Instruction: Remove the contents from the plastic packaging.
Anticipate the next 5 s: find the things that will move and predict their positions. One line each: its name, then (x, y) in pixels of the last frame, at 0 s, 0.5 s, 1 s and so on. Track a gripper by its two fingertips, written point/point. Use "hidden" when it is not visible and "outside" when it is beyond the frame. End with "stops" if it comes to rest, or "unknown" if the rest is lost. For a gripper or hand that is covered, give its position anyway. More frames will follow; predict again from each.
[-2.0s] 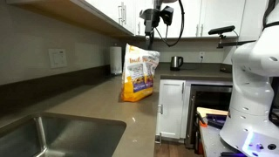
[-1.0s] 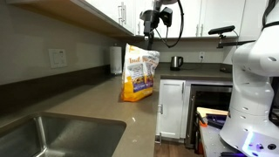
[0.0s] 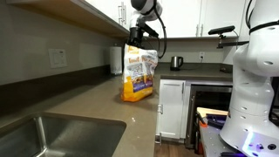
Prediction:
large white and orange trail mix bag: (139, 74) (138, 75) (138, 74) (137, 75) (134, 76) (131, 77) (132, 78) (136, 77) (140, 76) (144, 75) (147, 75)
gripper: (139, 63)/(128, 60) (138, 68)/(127, 65) (139, 68)/(127, 65) (145, 71)/(131, 70) (143, 80)/(131, 81) (134, 87)/(123, 88) (129, 88)/(123, 88) (132, 87)/(130, 87) (140, 80)/(140, 80) (144, 71)/(144, 71) (147, 62)/(147, 62)

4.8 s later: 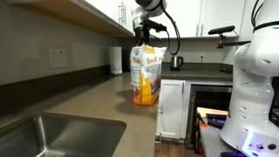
small red and purple snack packet: hidden (153, 47) (156, 44) (158, 39) (158, 37) (155, 46) (152, 54) hidden hidden (136, 79) (135, 80)
gripper: (146, 66)/(146, 66) (148, 57)/(148, 57) (151, 51)/(151, 51) (153, 43)/(153, 43) (153, 40)/(153, 40) (151, 47)/(151, 47) (147, 58)/(147, 58) (140, 65)/(140, 65) (135, 74)/(135, 74) (135, 77)/(132, 77) (138, 74)/(130, 74)

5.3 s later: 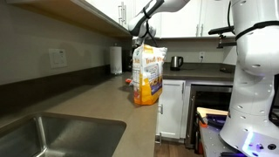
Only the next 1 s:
gripper: (140, 72)/(131, 72) (144, 69)/(135, 69) (150, 62)/(140, 62)

